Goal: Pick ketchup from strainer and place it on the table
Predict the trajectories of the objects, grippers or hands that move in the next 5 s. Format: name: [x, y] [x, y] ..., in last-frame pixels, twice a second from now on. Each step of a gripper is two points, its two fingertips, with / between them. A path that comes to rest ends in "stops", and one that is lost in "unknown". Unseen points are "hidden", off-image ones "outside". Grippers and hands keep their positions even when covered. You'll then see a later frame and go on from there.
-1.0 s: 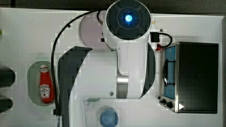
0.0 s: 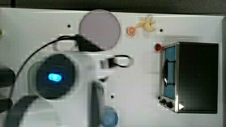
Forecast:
red ketchup bottle: hidden hidden [46, 85] [46, 85] [46, 85] [47, 84] [46, 83] [26, 73] [38, 55] [73, 41] hidden
gripper: [100, 72]/[80, 59] [51, 78]/[30, 75] [34, 87]/[14, 89] [47, 90]/[30, 91] [54, 92]/[38, 91] [51, 91]/[40, 91] [49, 94]/[38, 93] [26, 85]/[12, 82] [37, 68]/[24, 63] [94, 52]/[83, 44] [129, 55]/[118, 48]

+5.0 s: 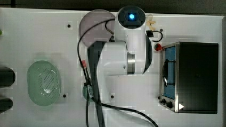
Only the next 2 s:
gripper: [129, 56]/[118, 49] [123, 70]/[114, 65] [123, 73]/[109, 67] [131, 66]/[116, 58] [127, 53]/[108, 40]

